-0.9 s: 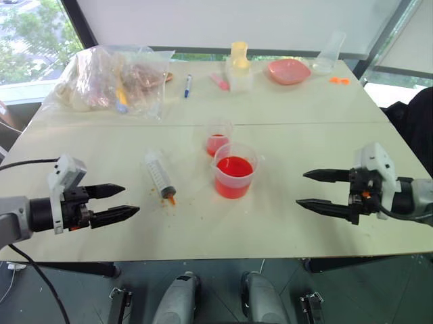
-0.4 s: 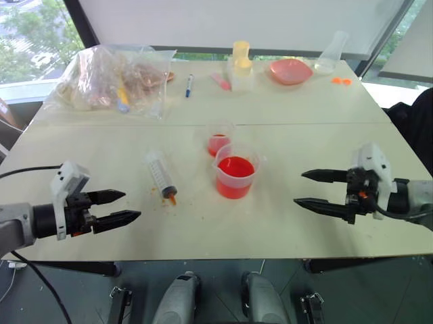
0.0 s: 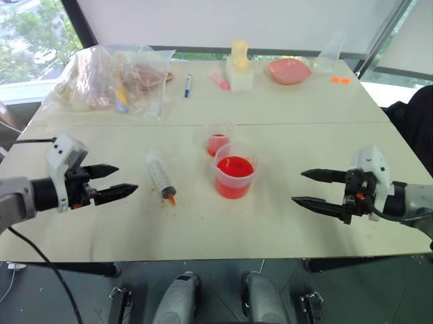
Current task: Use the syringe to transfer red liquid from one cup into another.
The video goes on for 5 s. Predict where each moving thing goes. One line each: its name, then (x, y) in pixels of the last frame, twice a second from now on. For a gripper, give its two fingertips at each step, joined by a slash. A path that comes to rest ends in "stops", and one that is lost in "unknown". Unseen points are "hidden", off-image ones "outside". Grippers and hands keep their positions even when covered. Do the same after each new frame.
clear plastic syringe with orange tip: (160, 176) (155, 177) (157, 176) (162, 176) (186, 66) (235, 106) (246, 125) (247, 129) (248, 129) (249, 127) (242, 122)
left gripper: (119, 169)/(139, 186) (150, 137)/(159, 143) (168, 165)/(143, 176) (169, 167)/(155, 172) (186, 31)/(193, 34) (235, 89)/(247, 103) (247, 113)/(259, 131) (247, 120)/(258, 137) (246, 123)/(257, 139) (245, 126)/(256, 142) (239, 118)/(252, 132)
right gripper: (300, 173)/(291, 198) (278, 124)/(271, 162) (237, 144)/(237, 186) (237, 144)/(236, 184) (297, 101)/(280, 134) (327, 57)/(300, 89) (305, 59)/(279, 90) (275, 79)/(267, 97) (268, 87)/(266, 96) (270, 80)/(268, 90) (312, 72)/(291, 98)

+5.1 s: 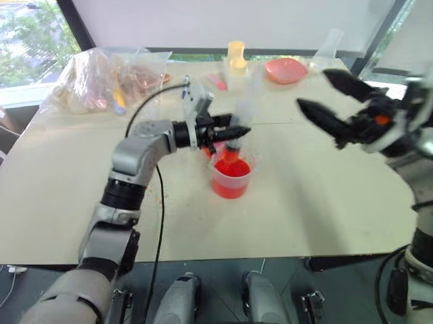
clear plastic syringe with orange tip: (240, 122) (225, 68) (229, 81) (224, 97) (225, 100) (224, 99) (221, 94) (222, 96) (224, 72) (155, 78) (157, 156)
left gripper: (237, 116)/(251, 129) (220, 69)/(234, 80) (225, 79)/(237, 92) (220, 96)/(232, 109) (221, 99)/(233, 113) (220, 98)/(232, 112) (217, 90)/(230, 103) (219, 89)/(232, 102) (220, 65)/(234, 79) (158, 65)/(166, 72) (160, 140)/(168, 145)
right gripper: (322, 71)/(296, 100) (328, 59)/(296, 87) (290, 19)/(257, 55) (269, 20)/(239, 55) (255, 34)/(236, 63) (237, 49)/(233, 59) (231, 47)/(229, 55) (231, 55)/(229, 62) (252, 47)/(232, 72) (270, 90)/(255, 127) (242, 149)/(240, 190)

